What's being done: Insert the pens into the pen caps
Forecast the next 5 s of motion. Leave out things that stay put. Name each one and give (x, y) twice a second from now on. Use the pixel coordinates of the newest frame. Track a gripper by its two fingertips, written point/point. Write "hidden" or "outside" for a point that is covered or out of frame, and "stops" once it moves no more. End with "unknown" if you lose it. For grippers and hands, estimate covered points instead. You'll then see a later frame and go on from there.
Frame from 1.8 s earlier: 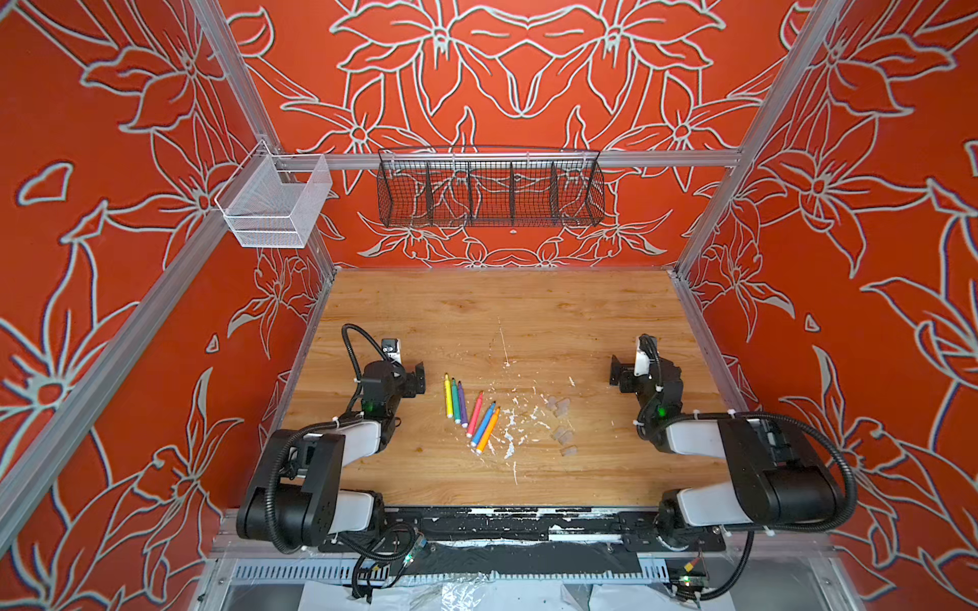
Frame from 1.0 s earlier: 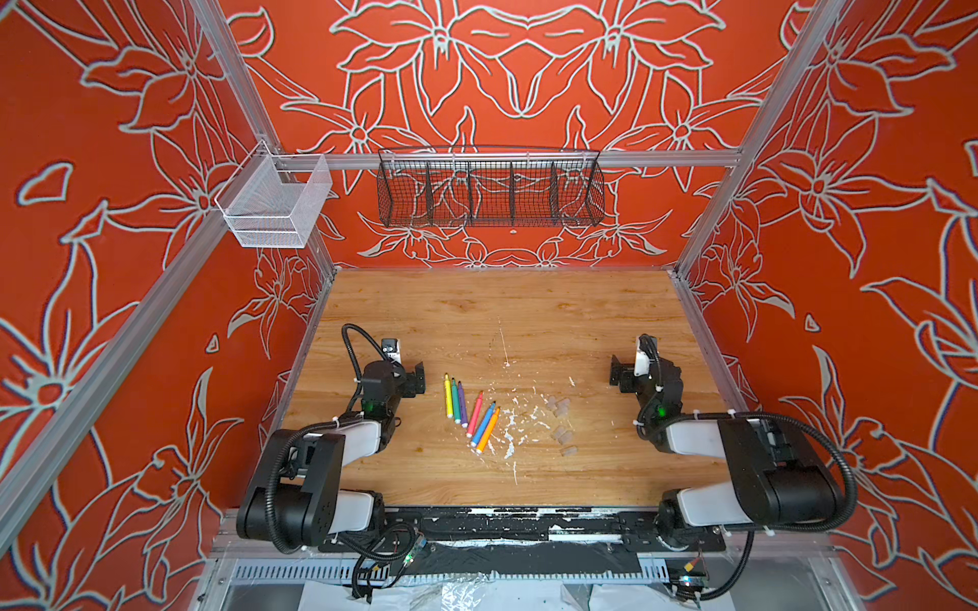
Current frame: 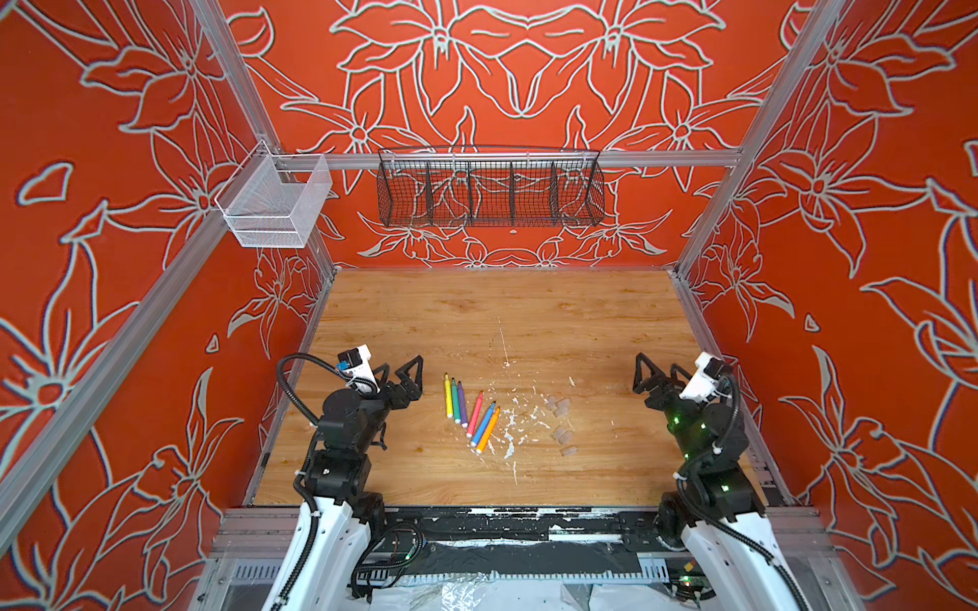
orange highlighter pen: (489, 431) (489, 431) (489, 431) (489, 431) hidden hidden hidden hidden (513, 391) (510, 388) (507, 384)
left gripper: (387, 364)/(420, 356) (441, 397)/(472, 397) (468, 416)/(494, 420) (478, 425)/(498, 432) (480, 433)/(497, 439) (482, 435)/(493, 440) (488, 424)/(497, 429) (496, 404)/(506, 409) (503, 397)/(513, 402) (499, 394)/(510, 399) (496, 392)/(507, 396)
right gripper: (639, 354)/(675, 364) (628, 370)/(655, 372) (626, 375)/(648, 375) (630, 374)/(651, 374) (630, 377)/(651, 377) (628, 377)/(650, 377) (621, 368)/(643, 369) (579, 367)/(598, 366) (535, 377)/(549, 371) (523, 379)/(535, 373) (512, 380)/(522, 374)

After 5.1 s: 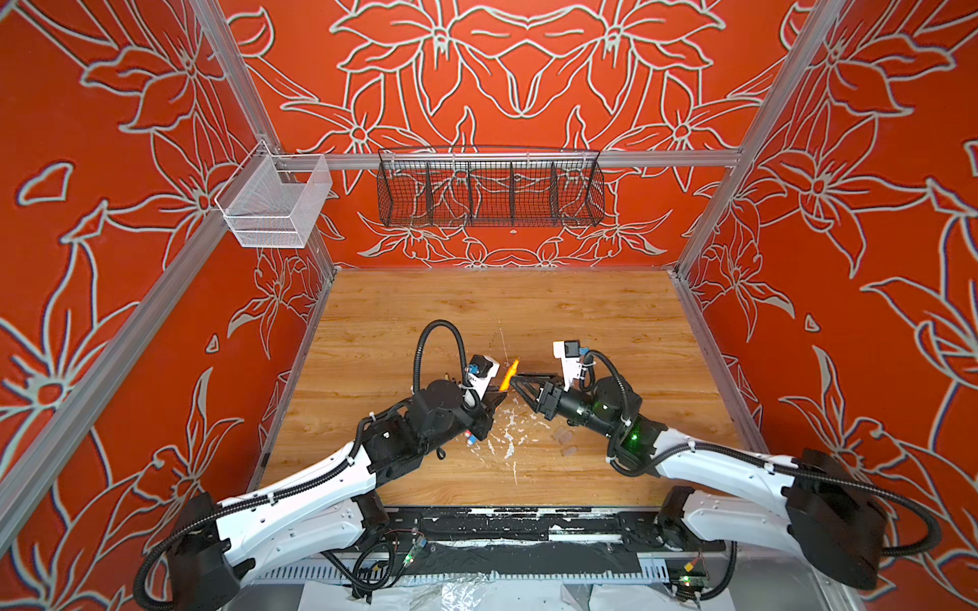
orange highlighter pen: (506, 383) (507, 385) (506, 384) (502, 382) (489, 377) (486, 376) (485, 377) (483, 377) (482, 378) stops
left gripper: (495, 391)/(506, 396) (497, 392)/(507, 397) (497, 389)/(507, 395) (494, 386)/(505, 392) (482, 380)/(494, 385) (480, 380)/(493, 383) (479, 380)/(492, 385) (477, 382)/(491, 385) (476, 383)/(489, 386) stops
right gripper: (509, 380)/(518, 374) (503, 376)/(513, 370) (503, 375)/(512, 370) (512, 376)/(524, 372) (548, 385)/(569, 383) (555, 403)/(575, 403) (538, 412)/(559, 412) (536, 404)/(558, 407) (537, 402)/(557, 405) stops

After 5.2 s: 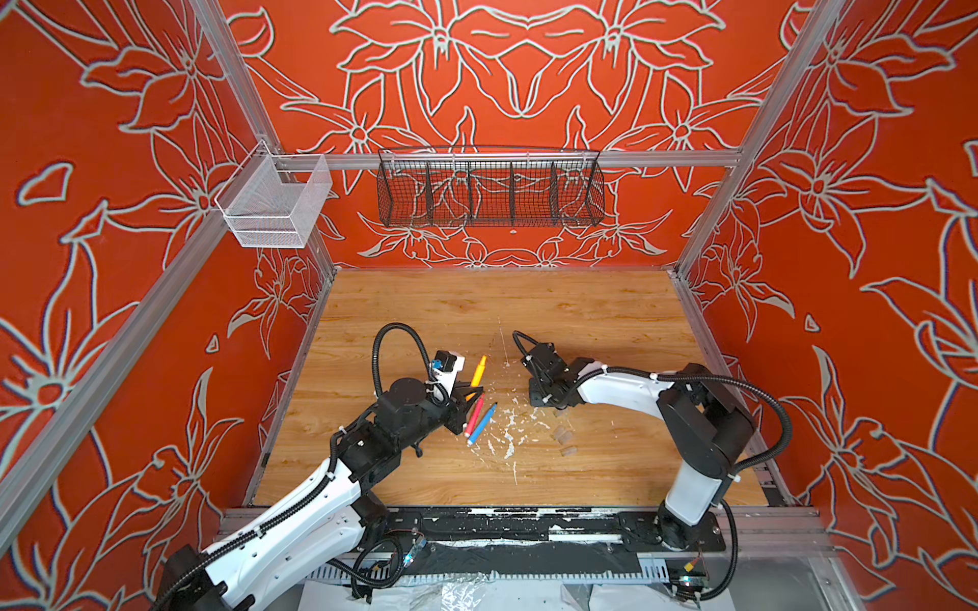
orange highlighter pen: (475, 382) (480, 377) (501, 388) (516, 391) (524, 389) (526, 388) (527, 387) (526, 389) (526, 385) (510, 390) (509, 396)
translucent pen cap: hidden hidden (547, 357) (547, 349) (545, 349) (543, 353) (543, 355) (538, 363) (538, 361) (523, 366) (521, 374)
left gripper: (469, 385)/(483, 390) (474, 380)/(489, 385) (495, 393)/(509, 397) (510, 394)/(524, 400) (518, 392)/(532, 398) (520, 391)/(534, 397) (521, 392)/(535, 398) (520, 394)/(533, 400) (520, 390)/(535, 396) (504, 394)/(519, 401) (501, 397)/(516, 405)
right gripper: (542, 399)/(553, 403) (541, 386)/(550, 388) (546, 351)/(552, 348) (547, 341)/(550, 337) (544, 342)/(548, 337) (542, 345)/(547, 341) (541, 347)/(546, 343) (536, 357)/(541, 353) (537, 357)/(544, 352) (532, 374)/(543, 365) (535, 371)/(546, 360)

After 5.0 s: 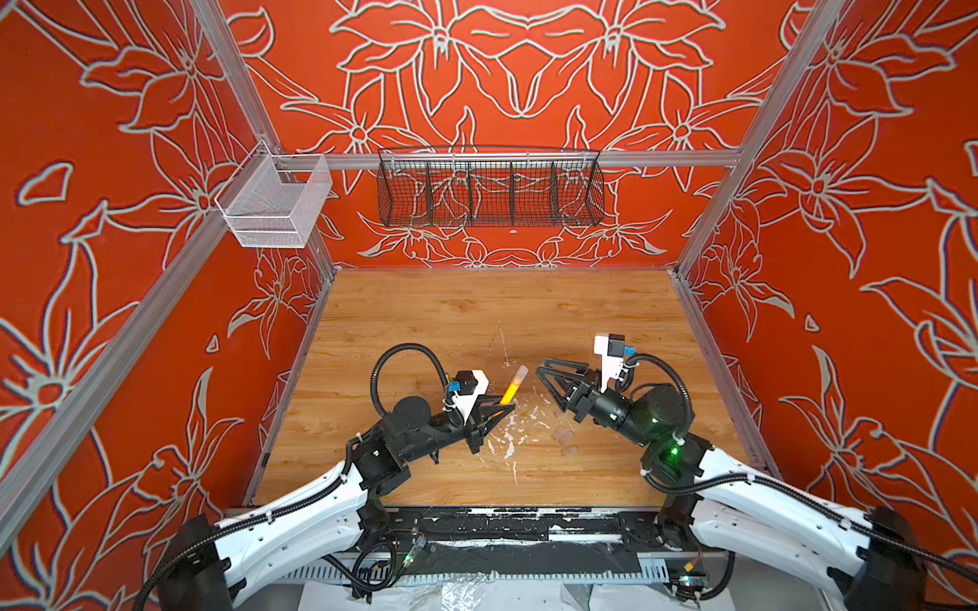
orange highlighter pen: (509, 396) (510, 394) (512, 393) (513, 384) (513, 374) (505, 372) (494, 374) (492, 373) (515, 370) hidden hidden
translucent pen cap: (521, 373) (522, 373) (524, 372) (526, 363) (527, 353) (517, 350) (502, 350) (498, 350) (519, 349) hidden hidden
left gripper: (501, 397)/(515, 405) (503, 397)/(518, 404) (504, 396)/(519, 403) (506, 384)/(521, 392) (506, 374)/(521, 382) (498, 373)/(513, 380) (488, 376)/(503, 381) (486, 377)/(501, 381) (508, 376)/(522, 380) (524, 381)/(537, 384) (524, 387)/(536, 389)
right gripper: (536, 371)/(547, 360) (526, 369)/(536, 359) (516, 366)/(527, 358) (517, 354)/(527, 348) (519, 343)/(528, 339) (521, 355)/(534, 346) (523, 374)/(541, 360) (554, 378)/(581, 367) (597, 370)/(628, 369) (597, 365)/(624, 366) (586, 363)/(610, 363)

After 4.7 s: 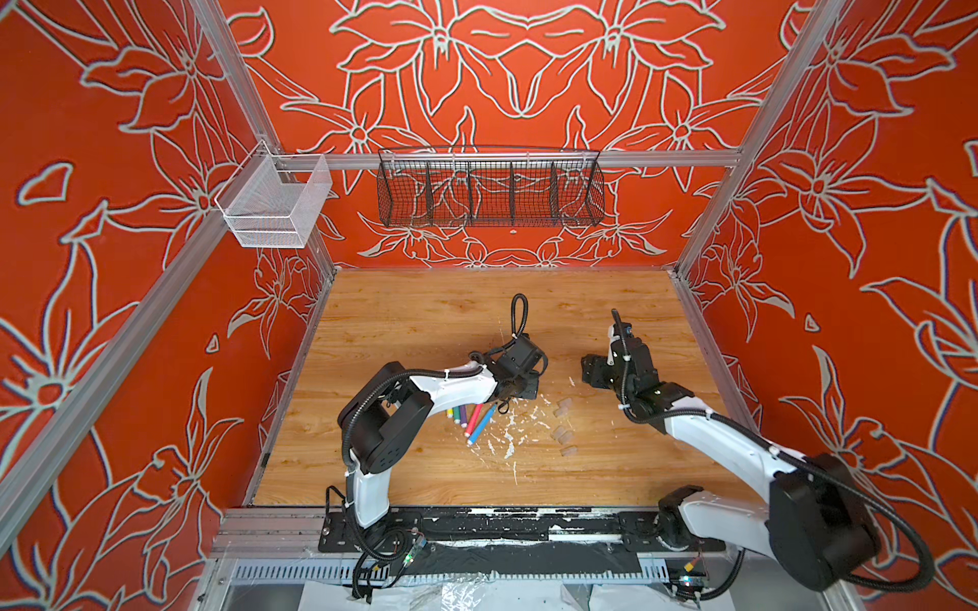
blue highlighter pen: (483, 425) (483, 425) (483, 425) (483, 425) hidden hidden hidden hidden (518, 376) (516, 380) (515, 384)
left gripper: (524, 386)/(536, 388) (524, 388)/(536, 389) (522, 386)/(540, 388) (498, 389)/(519, 393) (480, 408)/(502, 414) (471, 425)/(491, 432) (472, 429)/(489, 437) (486, 417)/(497, 422) (509, 382)/(520, 386) (506, 385)/(517, 391) (505, 388)/(515, 394)
right gripper: (584, 362)/(608, 362) (588, 363)/(611, 363) (592, 365)/(615, 365) (594, 366)/(617, 366) (595, 367)/(618, 367) (596, 368)/(619, 368) (596, 368)/(619, 368) (590, 362)/(613, 362) (549, 367)/(565, 364) (527, 374)/(542, 369) (510, 379)/(524, 371)

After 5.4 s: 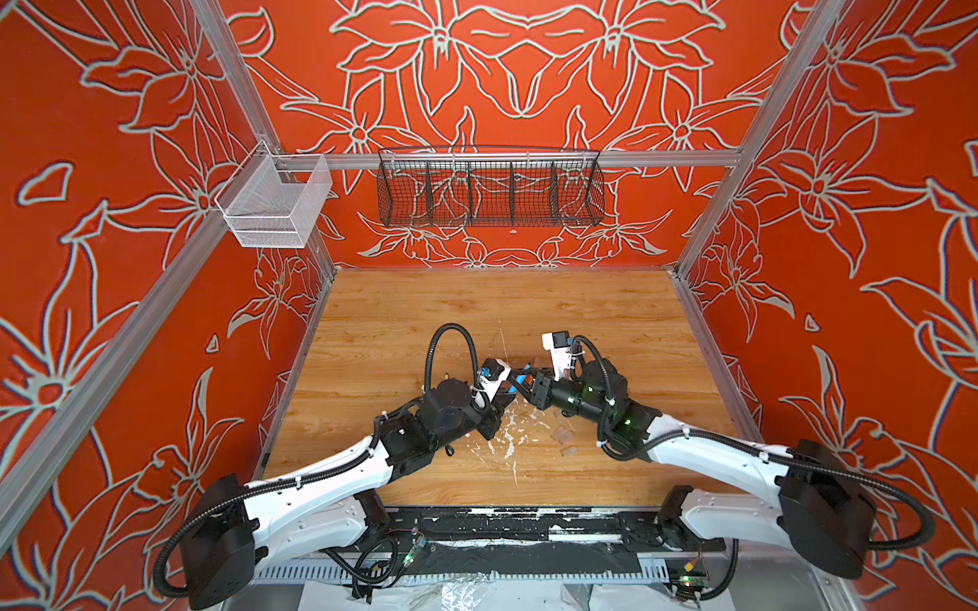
blue highlighter pen: (516, 385) (516, 385) (514, 384) (511, 382) (510, 378) (509, 377) (511, 380) (511, 380) (502, 372) (491, 361) (491, 359)
left gripper: (506, 390)/(516, 396) (506, 391)/(516, 397) (504, 390)/(515, 396) (502, 388)/(514, 394) (502, 385)/(514, 390) (502, 382)/(516, 387) (504, 384)/(518, 389) (504, 385)/(519, 390) (497, 378)/(513, 382) (486, 367)/(505, 370) (486, 365)/(506, 370)
right gripper: (510, 376)/(529, 367) (510, 376)/(527, 367) (510, 379)/(524, 369) (523, 385)/(540, 375) (554, 392)/(576, 387) (577, 403)/(602, 403) (565, 416)/(585, 416) (555, 410)/(573, 411) (552, 405)/(569, 407) stops

